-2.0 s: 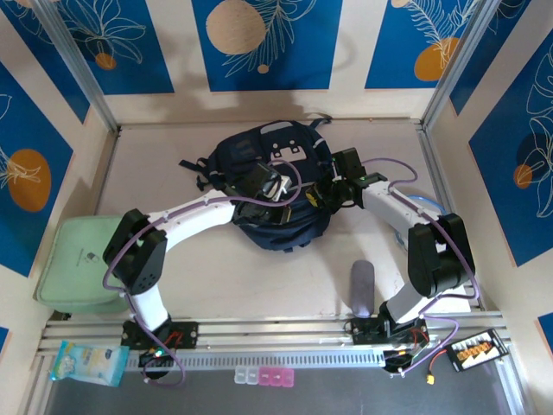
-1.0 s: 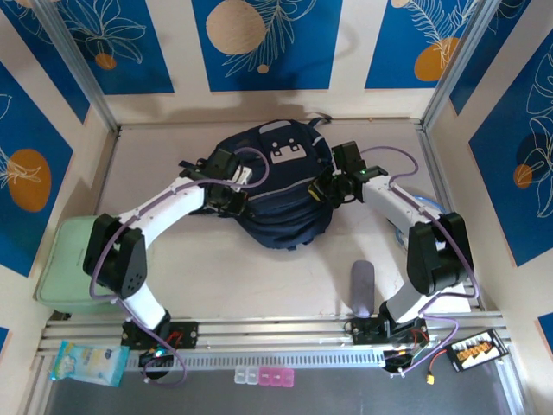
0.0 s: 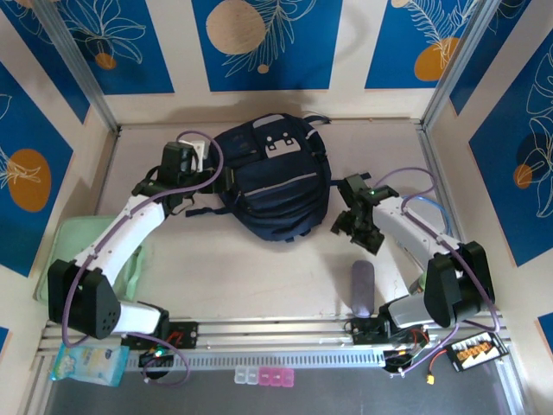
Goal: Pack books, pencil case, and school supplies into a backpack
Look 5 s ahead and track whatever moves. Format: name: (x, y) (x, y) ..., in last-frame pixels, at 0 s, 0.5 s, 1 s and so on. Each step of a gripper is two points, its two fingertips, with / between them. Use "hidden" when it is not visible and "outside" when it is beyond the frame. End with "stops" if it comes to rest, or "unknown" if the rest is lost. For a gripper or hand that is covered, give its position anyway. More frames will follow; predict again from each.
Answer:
gray-purple pencil case: (362, 289) (360, 289) (351, 284) (349, 266) (348, 261) (348, 256) (348, 245) (348, 238) (346, 234) (341, 226) (322, 195)
left gripper: (232, 169)/(232, 174) (232, 169)/(232, 173) (232, 169)/(232, 173) (234, 169)/(234, 173) (245, 171)/(245, 176) (256, 174)/(256, 179) (285, 187)/(282, 193) (298, 191)/(294, 198) (296, 186)/(294, 190) (297, 175)/(294, 179) (299, 161)/(297, 164)
right gripper: (334, 231)/(369, 249) (344, 262)/(376, 279) (341, 261)/(367, 275) (342, 244)/(363, 256) (340, 243)/(362, 255) (338, 242)/(360, 253) (339, 233)/(358, 246) (339, 226)/(356, 240) (338, 223)/(355, 237) (333, 213)/(349, 229) (316, 181)/(332, 200)

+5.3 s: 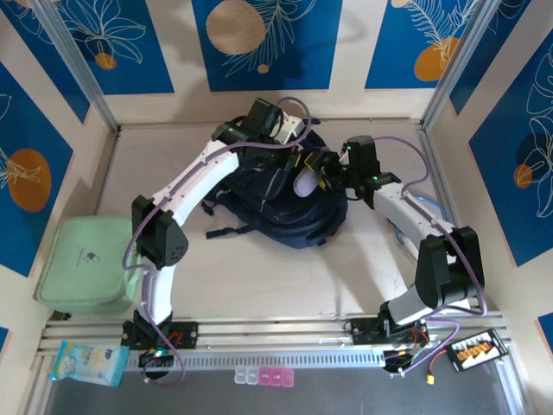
gray-purple pencil case: (311, 177) (305, 183) (296, 182) (290, 182) hidden hidden hidden hidden hidden hidden hidden
left gripper: (300, 152)/(299, 156) (300, 150)/(299, 153) (299, 148)/(298, 151) (300, 146)/(299, 150) (301, 144)/(302, 150) (293, 146)/(295, 155) (254, 166)/(257, 174) (251, 174)/(255, 181) stops
right gripper: (306, 162)/(321, 182) (298, 169)/(314, 190) (295, 169)/(309, 187) (299, 170)/(311, 187) (311, 173)/(323, 191) (321, 178)/(331, 193) (318, 190)/(323, 186) (305, 194)/(309, 189) (303, 196)/(307, 191) (301, 194)/(304, 189) (286, 197)/(288, 193)

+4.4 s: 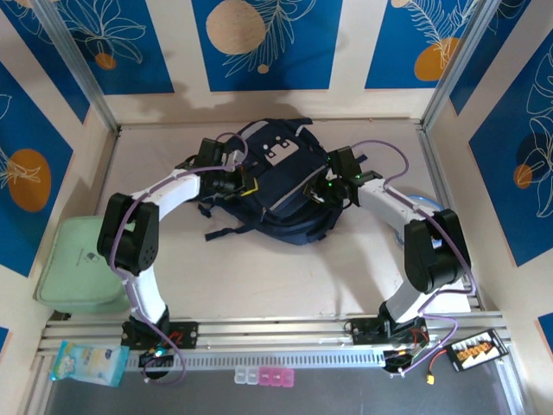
navy blue backpack: (276, 182) (277, 179) (278, 177) (279, 175) (279, 174) (279, 173) (280, 174) (281, 175) (274, 174) (261, 173) (257, 174)
left gripper: (253, 176)/(256, 180) (254, 175)/(257, 179) (256, 173)/(259, 177) (257, 172)/(260, 176) (256, 172)/(260, 176) (256, 172)/(260, 176) (258, 172)/(261, 177) (258, 173)/(261, 177) (247, 171)/(250, 176) (230, 171)/(234, 176) (228, 178)/(231, 183)
right gripper: (304, 193)/(308, 188) (289, 197)/(292, 192) (274, 200)/(276, 195) (259, 201)/(261, 196) (251, 193)/(252, 189) (258, 196)/(259, 193) (279, 205)/(280, 201) (294, 204)/(295, 201) (284, 203)/(285, 199) (258, 204)/(259, 200) (249, 206)/(250, 201)

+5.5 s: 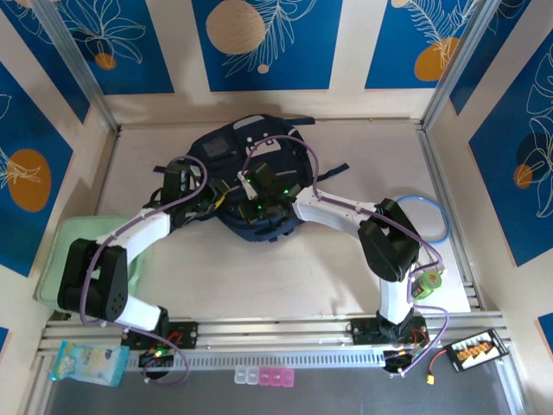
navy blue backpack: (252, 176) (252, 176) (253, 175) (259, 180) (263, 185) stops
left gripper: (225, 184)/(228, 189) (226, 186)/(229, 190) (227, 185)/(231, 189) (220, 175)/(223, 181) (215, 171)/(219, 177) (222, 183)/(226, 189) (220, 189)/(223, 194) (222, 189)/(226, 193) (223, 187)/(226, 192) (226, 184)/(229, 190) (218, 180)/(223, 188)
right gripper: (239, 207)/(241, 203) (242, 207)/(243, 204) (284, 193)/(285, 189) (273, 204)/(274, 200) (262, 213)/(263, 209) (256, 213)/(257, 209) (262, 213)/(262, 209) (284, 210)/(285, 207) (292, 201)/(294, 197) (294, 193)/(296, 188) (315, 186)/(320, 183)

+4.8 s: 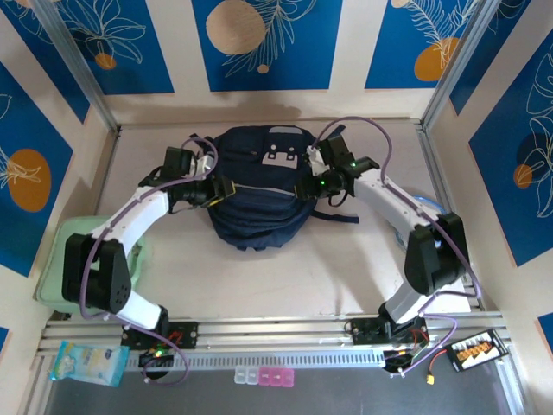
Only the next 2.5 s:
left gripper: (230, 179)/(233, 188) (199, 182)/(208, 188) (164, 191)/(190, 190) (143, 202)/(188, 198) (152, 202)/(195, 204) (154, 198)/(198, 201)
right gripper: (295, 190)/(296, 184) (346, 179)/(356, 180) (374, 184)/(401, 193) (365, 199)/(412, 214) (357, 195)/(404, 209) (352, 194)/(399, 206)

